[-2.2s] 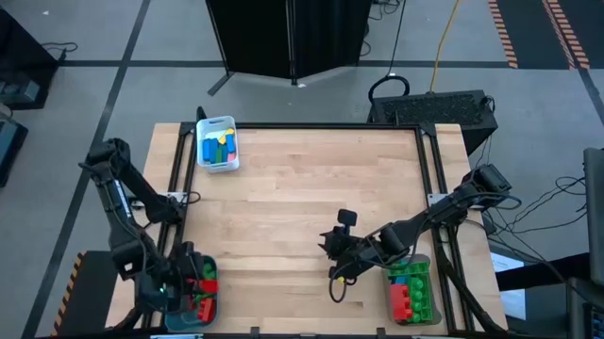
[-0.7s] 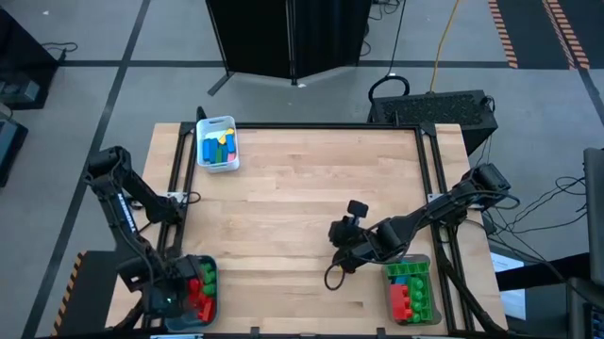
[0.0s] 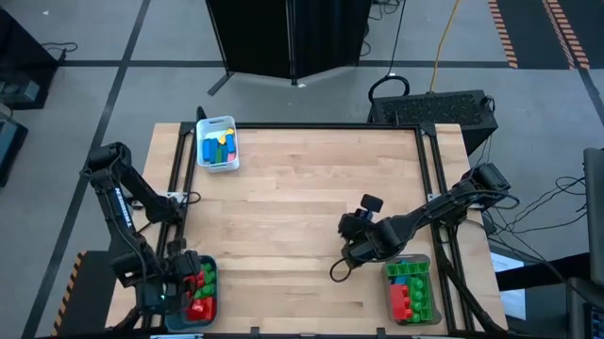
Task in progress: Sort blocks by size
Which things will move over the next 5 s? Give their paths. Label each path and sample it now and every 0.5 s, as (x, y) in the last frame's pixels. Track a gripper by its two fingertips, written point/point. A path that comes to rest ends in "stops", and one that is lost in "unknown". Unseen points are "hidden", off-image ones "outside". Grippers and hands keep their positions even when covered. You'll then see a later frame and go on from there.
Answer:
robot's left gripper: (197, 273)/(197, 284) (227, 240)/(228, 252) (254, 224)/(256, 233) (276, 217)/(276, 221) (288, 211)/(288, 211) (284, 193)/(284, 193) (263, 185)/(263, 185) (252, 186)/(252, 186) (244, 193)/(244, 193) (238, 193)/(238, 193) (235, 193)/(235, 193)
robot's right gripper: (347, 220)/(350, 214) (350, 221)/(352, 215) (365, 218)/(367, 212) (381, 212)/(381, 212) (371, 217)/(371, 217) (364, 202)/(364, 202) (362, 193)/(362, 193) (357, 192)/(357, 192) (373, 191)/(373, 191) (379, 193)/(379, 193) (381, 193)/(381, 193)

